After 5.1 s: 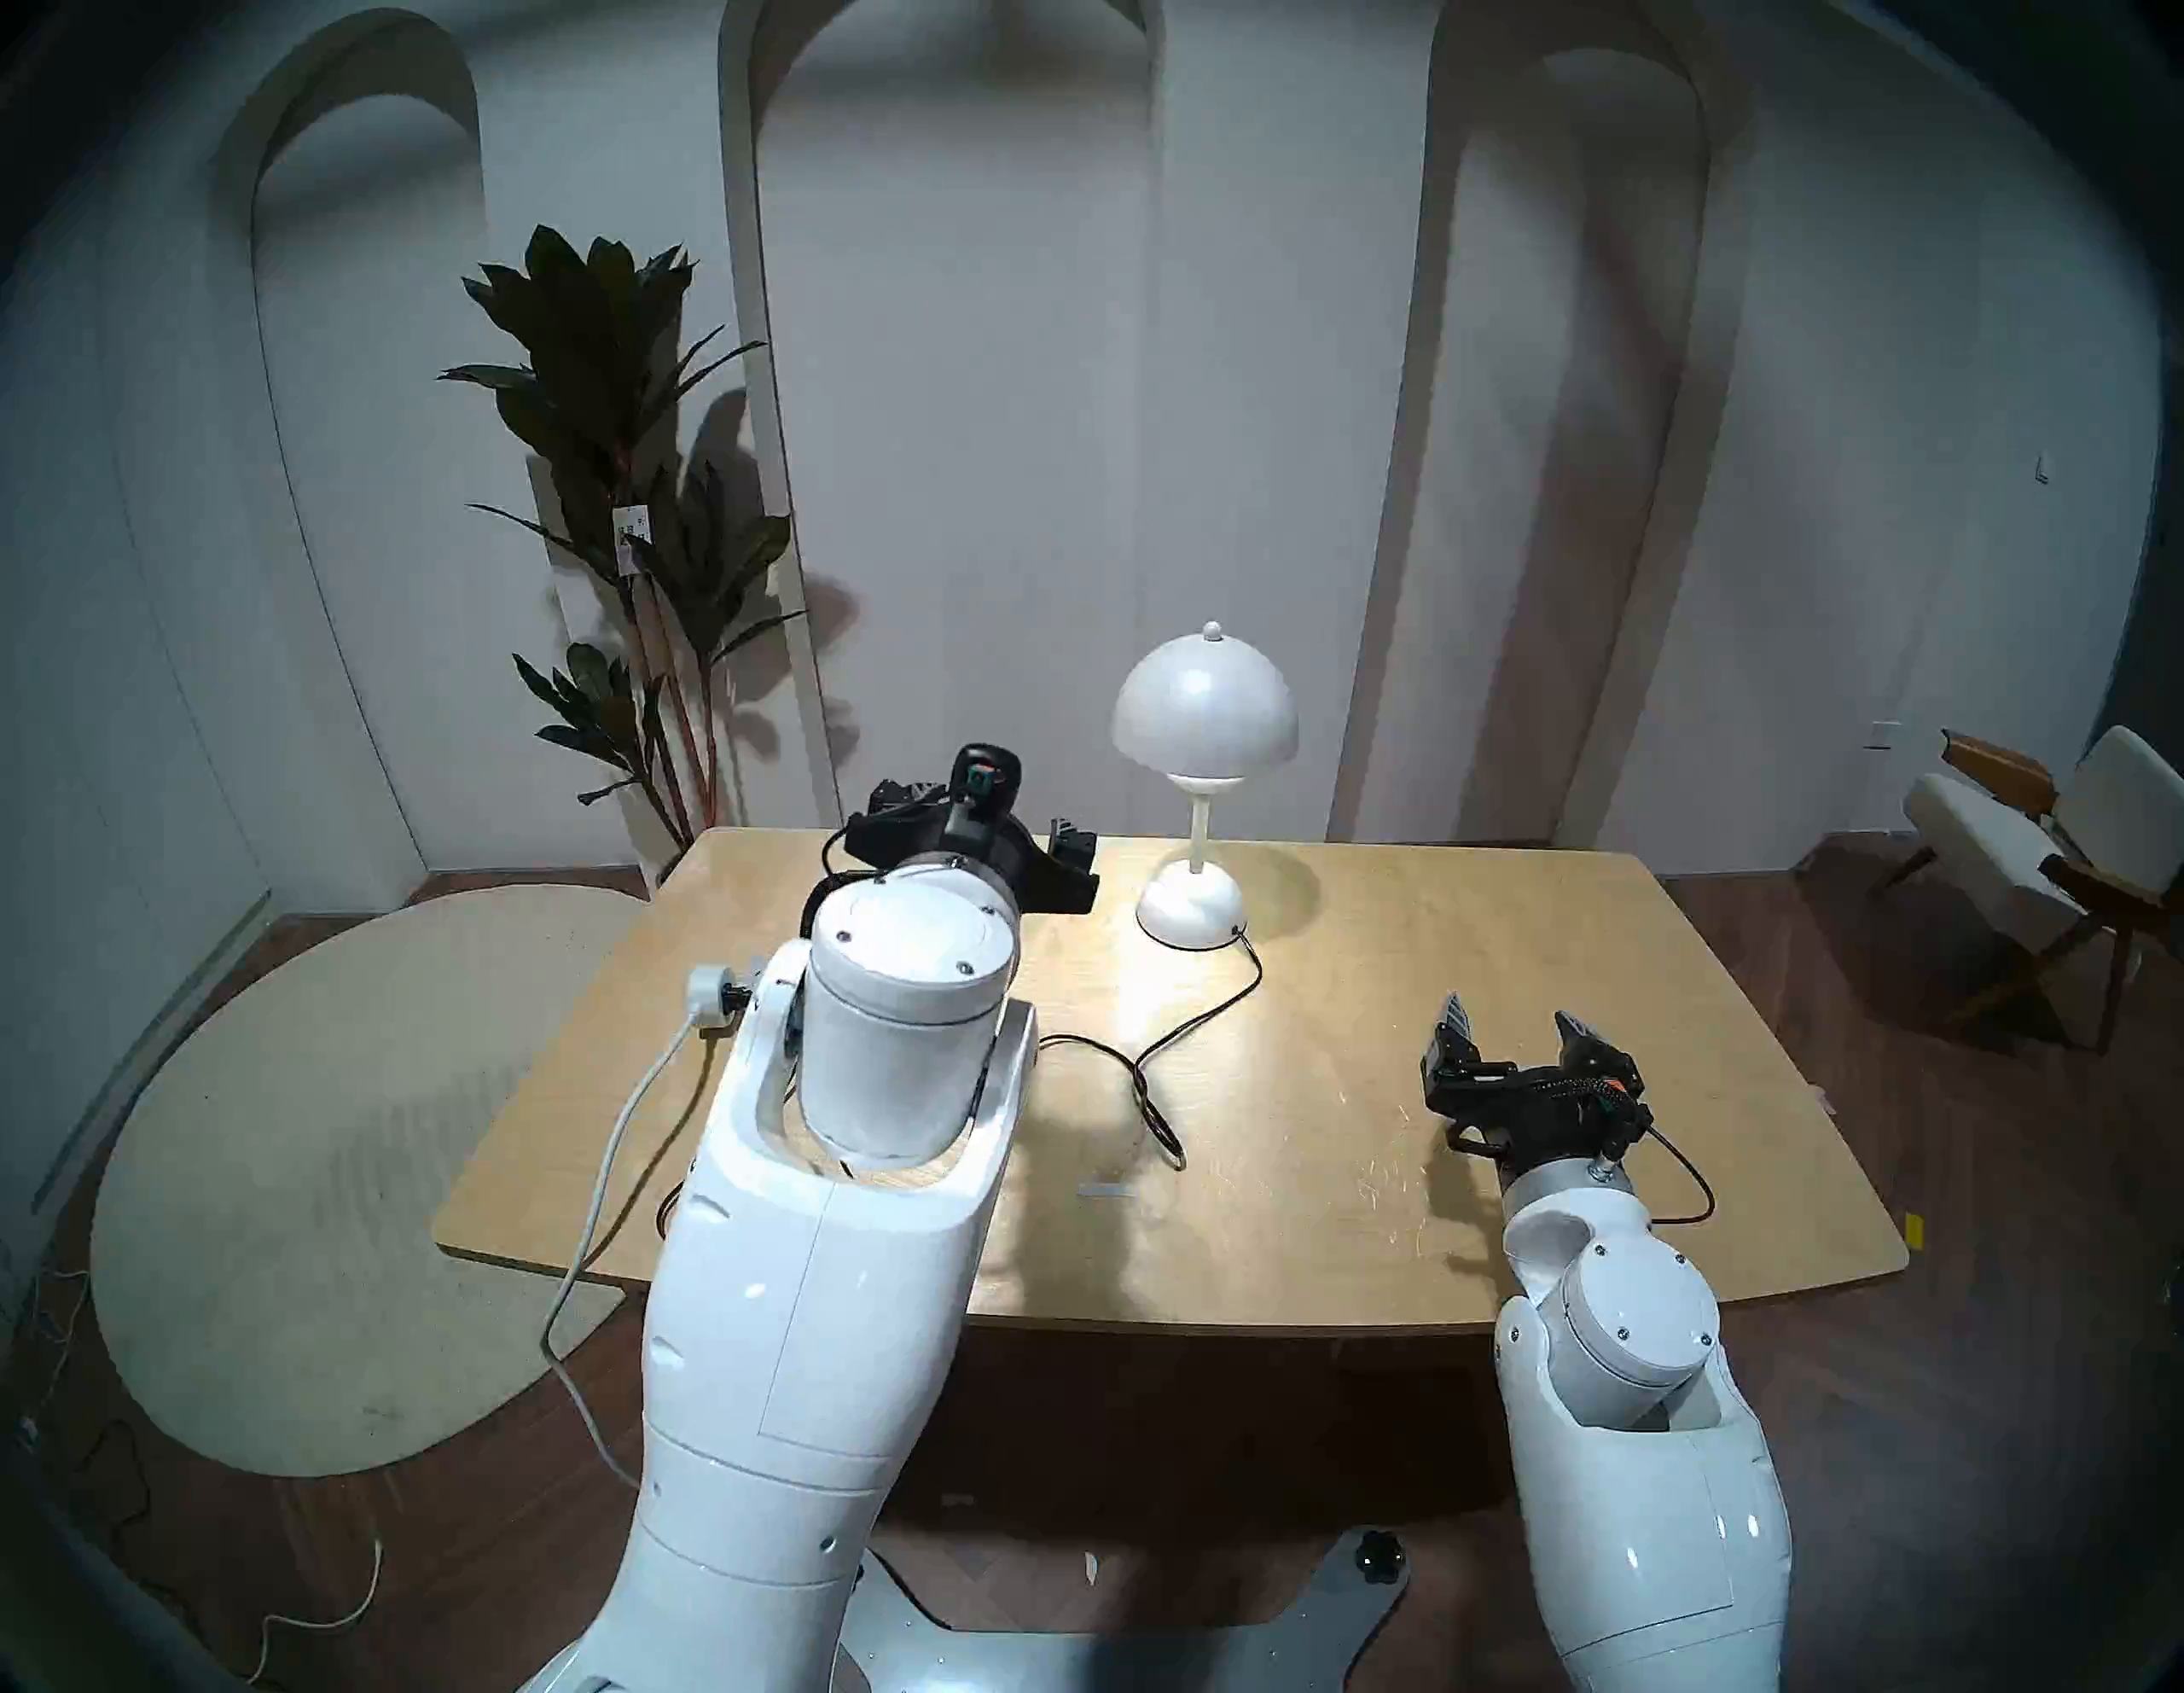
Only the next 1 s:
left gripper: (894, 788)/(1068, 826) (919, 802)/(1070, 819) (945, 810)/(1080, 818)

